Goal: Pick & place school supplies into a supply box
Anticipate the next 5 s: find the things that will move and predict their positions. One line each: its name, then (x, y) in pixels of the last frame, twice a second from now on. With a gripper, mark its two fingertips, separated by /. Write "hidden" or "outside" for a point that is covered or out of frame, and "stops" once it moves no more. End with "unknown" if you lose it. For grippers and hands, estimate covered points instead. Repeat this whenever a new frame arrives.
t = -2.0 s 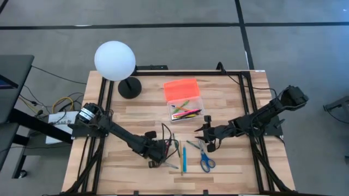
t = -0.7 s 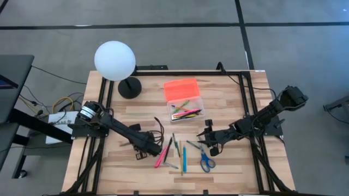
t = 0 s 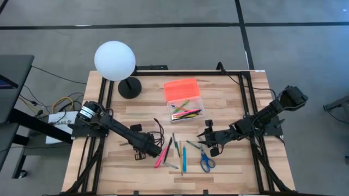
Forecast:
robot's left gripper: (139, 141)/(139, 142) (138, 140)/(138, 140) (147, 139)/(147, 139) (150, 139)/(150, 141) (144, 138)/(145, 142) (144, 140)/(144, 144) (144, 142)/(145, 145) (145, 142)/(145, 143) (146, 142)/(146, 142) (149, 141)/(149, 142) (161, 129)/(161, 130)

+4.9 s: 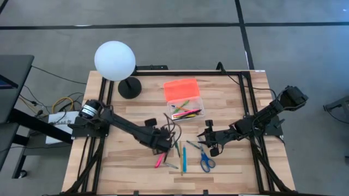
robot's left gripper: (158, 133)/(158, 134) (174, 115)/(174, 116) (183, 107)/(183, 108) (183, 106)/(183, 106) (181, 105)/(181, 106) (183, 102)/(183, 106) (178, 129)/(177, 134) (164, 141)/(164, 145) (157, 142)/(160, 146) (175, 168)/(174, 173) (173, 141)/(173, 146)
robot's right gripper: (198, 142)/(197, 137) (201, 148)/(200, 143) (203, 148)/(202, 143) (202, 147)/(202, 142) stops

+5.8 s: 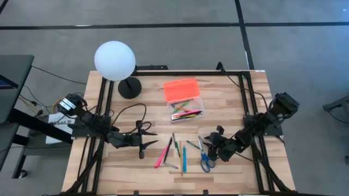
gray pen: (203, 142) (204, 142) (207, 142) hidden hidden hidden hidden hidden hidden (185, 113) (185, 114)
robot's right gripper: (203, 143)/(204, 139) (205, 141)/(206, 138) (208, 142)/(208, 141) (212, 142)/(212, 142) (212, 143)/(212, 142) (213, 143)/(213, 142) (212, 142)/(212, 142) (205, 138)/(205, 138) (191, 121)/(191, 121) (188, 108)/(188, 107) (187, 104)/(188, 103)

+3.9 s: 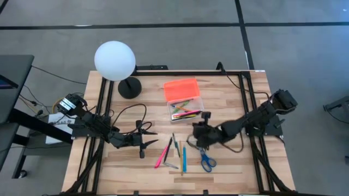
robot's left gripper: (158, 134)/(158, 139) (158, 135)/(158, 140) (158, 135)/(158, 139) (158, 135)/(158, 139) (159, 145)/(159, 150) (162, 155)/(162, 160) (161, 154)/(162, 159) (162, 154)/(163, 159) (162, 154)/(163, 159) (160, 154)/(162, 159) (156, 150)/(157, 153)
robot's right gripper: (193, 124)/(193, 124) (188, 108)/(189, 108) (187, 104)/(188, 103) (187, 105)/(188, 102) (186, 121)/(186, 118) (189, 133)/(189, 129) (194, 145)/(194, 142) (201, 150)/(201, 147) stops

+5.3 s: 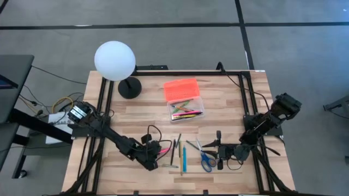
pink pen: (160, 152) (156, 151) (155, 151) (154, 143) (166, 126) (177, 112) (180, 108) (181, 110) stops
robot's left gripper: (155, 151)/(155, 153) (151, 151)/(152, 153) (152, 148)/(152, 149) (153, 140)/(154, 141) (168, 120)/(168, 121) (181, 108)/(181, 110) (181, 106)/(181, 107) (183, 104)/(183, 106) (183, 106)/(183, 110) (171, 136)/(171, 140) (164, 140)/(164, 144)
robot's right gripper: (202, 151)/(202, 147) (200, 148)/(200, 145) (200, 148)/(200, 144) (200, 148)/(200, 144) (200, 148)/(200, 144) (201, 148)/(200, 144) (201, 148)/(201, 144) (200, 146)/(200, 143) (200, 146)/(200, 142) (199, 153)/(199, 149) (200, 158)/(201, 155)

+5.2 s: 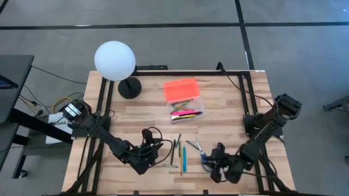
robot's right gripper: (203, 163)/(204, 160) (207, 164)/(208, 161) (209, 174)/(209, 170) (204, 176)/(203, 172) (208, 169)/(208, 166) (208, 168)/(209, 164) (207, 167)/(209, 162) (209, 166)/(211, 162) (208, 168)/(210, 163) (208, 168)/(210, 163) (211, 166)/(213, 163)

